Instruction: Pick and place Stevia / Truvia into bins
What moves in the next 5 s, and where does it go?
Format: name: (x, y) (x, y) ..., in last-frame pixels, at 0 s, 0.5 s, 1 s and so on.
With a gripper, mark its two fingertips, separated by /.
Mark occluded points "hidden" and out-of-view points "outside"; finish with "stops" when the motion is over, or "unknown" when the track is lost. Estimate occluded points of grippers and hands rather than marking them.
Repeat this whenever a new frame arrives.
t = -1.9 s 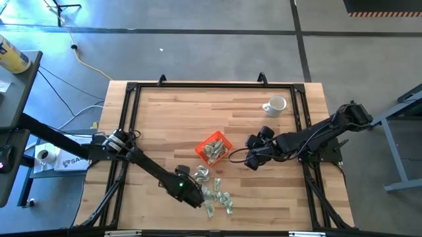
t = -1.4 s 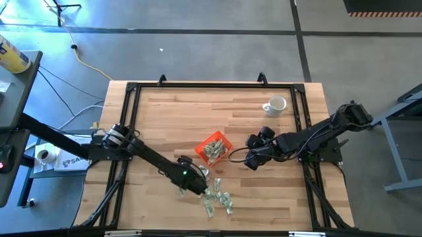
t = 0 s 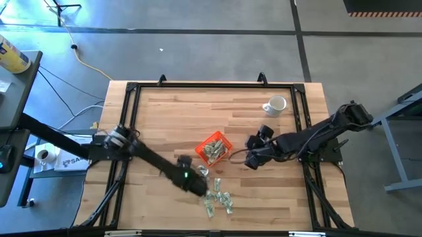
green sweetener packet: (228, 198) (228, 198) (228, 198) (228, 198) hidden hidden hidden (226, 156) hidden (226, 157) (226, 157)
robot's left gripper: (181, 174)/(182, 174) (207, 145)/(209, 147) (190, 162)/(197, 174) (170, 178)/(176, 186) (167, 172)/(171, 179) (167, 172)/(171, 179) (167, 172)/(171, 179) (175, 175)/(178, 182) stops
robot's right gripper: (245, 151)/(251, 139) (254, 158)/(262, 146) (246, 173)/(250, 160) (233, 197)/(236, 183) (226, 202)/(232, 193) (229, 200)/(235, 193) (229, 183)/(229, 183) (212, 145)/(213, 144) (226, 164)/(230, 158) (221, 174)/(229, 164) (233, 186)/(242, 178)

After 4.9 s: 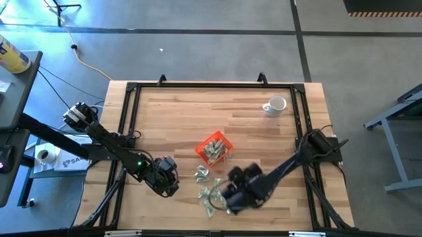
green sweetener packet: (226, 157) (226, 157) (226, 157) (226, 157) (226, 157) hidden hidden hidden (214, 142) stops
robot's left gripper: (175, 176)/(179, 183) (175, 177)/(179, 183) (175, 177)/(178, 184) (175, 177)/(178, 184) (175, 177)/(178, 184) (175, 176)/(179, 183) (175, 176)/(179, 183) (176, 177)/(180, 183) (186, 174)/(190, 180) (196, 184)/(200, 190) (200, 191)/(207, 195)
robot's right gripper: (230, 179)/(239, 172) (234, 171)/(242, 165) (232, 166)/(238, 159) (227, 167)/(233, 159) (224, 161)/(230, 153) (223, 160)/(229, 154) (226, 161)/(227, 161) (209, 154)/(210, 154) (212, 149)/(216, 143) (230, 167)/(235, 156) (243, 174)/(248, 163)

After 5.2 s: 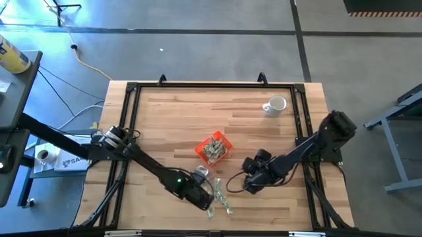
robot's left gripper: (198, 193)/(205, 198) (194, 191)/(199, 194) (197, 188)/(197, 188) (196, 180)/(208, 185) (195, 181)/(201, 184) (195, 182)/(195, 182) (197, 185)/(198, 185) (208, 152)/(212, 153) (189, 164)/(197, 172) (191, 174)/(194, 181) (198, 156)/(199, 159)
robot's right gripper: (246, 174)/(251, 164) (246, 173)/(252, 163) (247, 175)/(252, 164) (249, 171)/(254, 161) (251, 163)/(257, 153) (252, 163)/(257, 152) (252, 162)/(257, 151) (256, 151)/(263, 140) (254, 142)/(261, 132) (250, 156)/(254, 146) (244, 158)/(248, 151)

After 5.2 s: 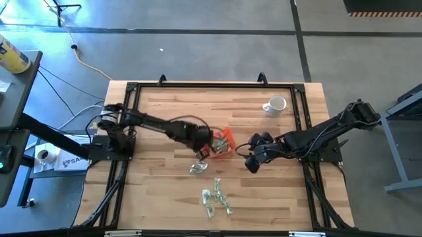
robot's left gripper: (199, 144)/(200, 146) (192, 160)/(194, 162) (182, 194)/(183, 197) (165, 190)/(166, 193) (155, 193)/(156, 196) (153, 188)/(153, 191) (176, 178)/(176, 181) (188, 165)/(189, 168) (191, 154)/(193, 156) stops
robot's right gripper: (243, 157)/(248, 150) (245, 164)/(248, 157) (236, 183)/(238, 177) (228, 208)/(234, 201) (223, 212)/(230, 206) (229, 200)/(230, 200) (221, 150)/(221, 150) (222, 144)/(222, 144) (226, 140)/(227, 137) (223, 137)/(223, 136) (216, 140)/(217, 138)

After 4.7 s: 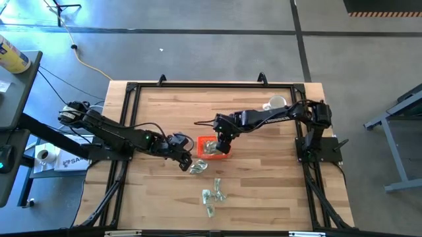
orange plastic basket: (214, 147) (215, 150) (216, 154) (216, 154) (216, 154) (216, 154) (216, 154) (218, 139) stops
green sweetener packet: (215, 148) hidden hidden hidden hidden hidden hidden hidden (219, 140) stops
green sweetener packet: hidden hidden hidden hidden hidden hidden (216, 150) (219, 136) stops
green sweetener packet: (214, 151) hidden hidden hidden (216, 158) hidden hidden hidden (218, 143) stops
green sweetener packet: (210, 147) (210, 149) (211, 153) (211, 153) (211, 153) (211, 153) hidden (214, 138) stops
green sweetener packet: hidden hidden hidden hidden (222, 161) hidden hidden hidden (224, 145) stops
robot's left gripper: (190, 153)/(192, 155) (188, 153)/(190, 155) (188, 153)/(189, 155) (188, 153)/(189, 156) (189, 158)/(190, 160) (188, 158)/(190, 165) (185, 165)/(186, 172) (186, 171)/(187, 177) (192, 171)/(192, 182) (195, 175)/(193, 183) (197, 172)/(196, 177)
robot's right gripper: (221, 139)/(222, 138) (217, 140)/(218, 138) (217, 148)/(218, 147) (213, 150)/(213, 148) (213, 141)/(215, 134) (221, 175)/(222, 166) (211, 174)/(212, 173) (213, 156)/(214, 156) (224, 177)/(227, 168) (228, 174)/(235, 164) (229, 173)/(235, 164)

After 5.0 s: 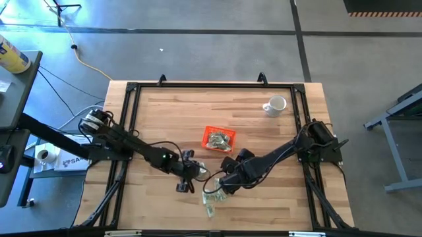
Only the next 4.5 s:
green sweetener packet: (200, 169) (202, 166) (201, 166) (211, 153) (220, 141) stops
green sweetener packet: hidden hidden hidden hidden (196, 165) (196, 165) hidden hidden hidden (218, 138)
robot's left gripper: (197, 172)/(196, 177) (196, 168)/(194, 173) (194, 171)/(193, 174) (199, 163)/(199, 164) (215, 133)/(215, 137) (192, 152)/(190, 161) (197, 162)/(195, 170) (195, 165)/(195, 166) (202, 147)/(202, 147) (217, 131)/(217, 135)
robot's right gripper: (229, 173)/(235, 164) (229, 171)/(234, 162) (232, 170)/(237, 161) (239, 173)/(245, 163) (257, 175)/(264, 166) (251, 171)/(257, 162) (246, 169)/(252, 160) (248, 168)/(253, 159) (255, 156)/(261, 147) (254, 155)/(259, 146)

